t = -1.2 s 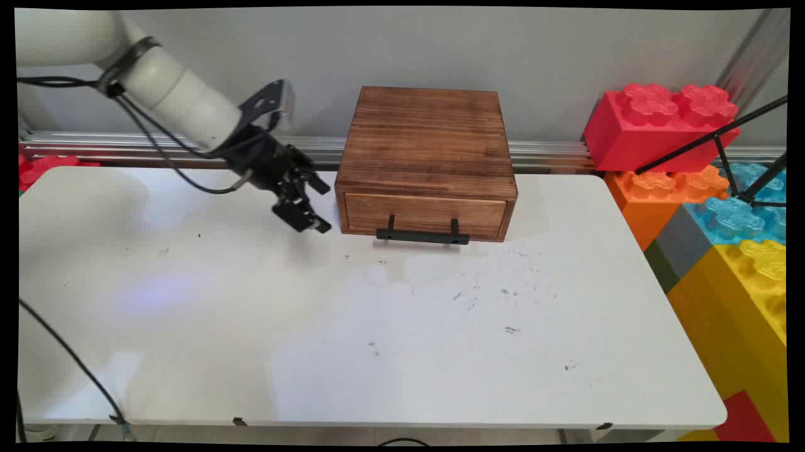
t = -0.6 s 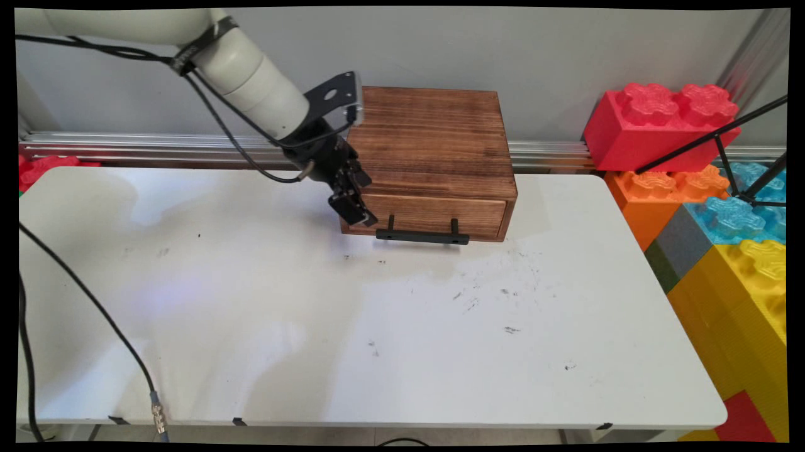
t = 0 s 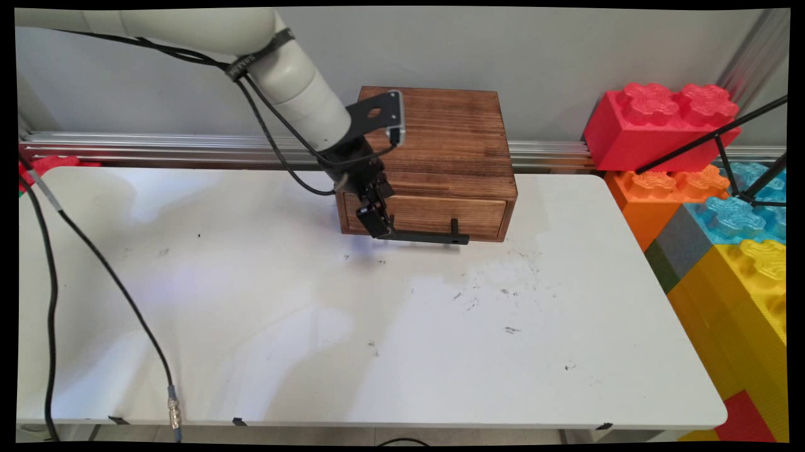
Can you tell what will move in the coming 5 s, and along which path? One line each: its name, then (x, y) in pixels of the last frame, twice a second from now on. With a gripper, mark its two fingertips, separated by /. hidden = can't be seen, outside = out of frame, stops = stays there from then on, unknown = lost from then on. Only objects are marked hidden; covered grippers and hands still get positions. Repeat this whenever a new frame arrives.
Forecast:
wooden drawer with black handle: (425, 175) (425, 175) (425, 175) (425, 175) (425, 175) (425, 175) (425, 175) (425, 180) (425, 191) (425, 205) (425, 218)
black robot gripper: (385, 235)/(389, 196) (404, 249)/(406, 207) (410, 256)/(413, 215) (412, 263)/(414, 221) (413, 271)/(416, 228) (417, 274)/(419, 231) (421, 277)/(422, 234) (420, 288)/(421, 243) (419, 306)/(420, 257) (418, 328)/(419, 276) (418, 350)/(419, 295)

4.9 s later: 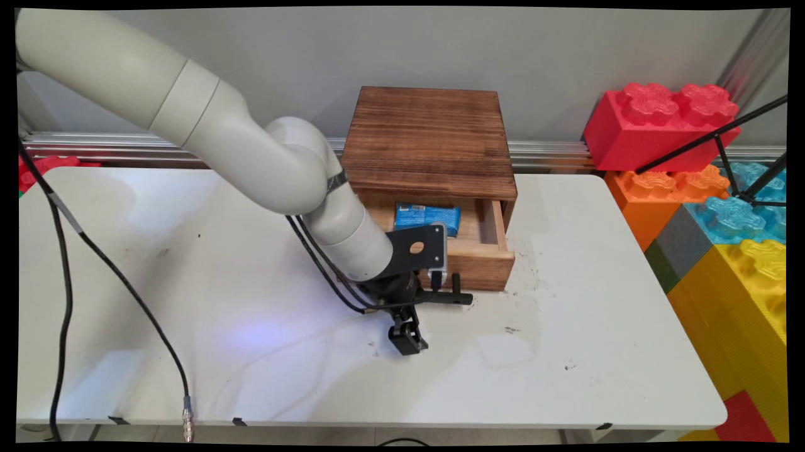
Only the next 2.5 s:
wooden drawer with black handle: (425, 217) (425, 227) (425, 239) (425, 249) (425, 259) (425, 266)
blue snack packet: (426, 220) (426, 229) (426, 240) (426, 250) (425, 261) (425, 267)
black robot gripper: (418, 348)/(419, 293) (419, 367)/(420, 309) (418, 385)/(419, 324) (417, 404)/(418, 339) (416, 423)/(418, 354) (415, 436)/(418, 364)

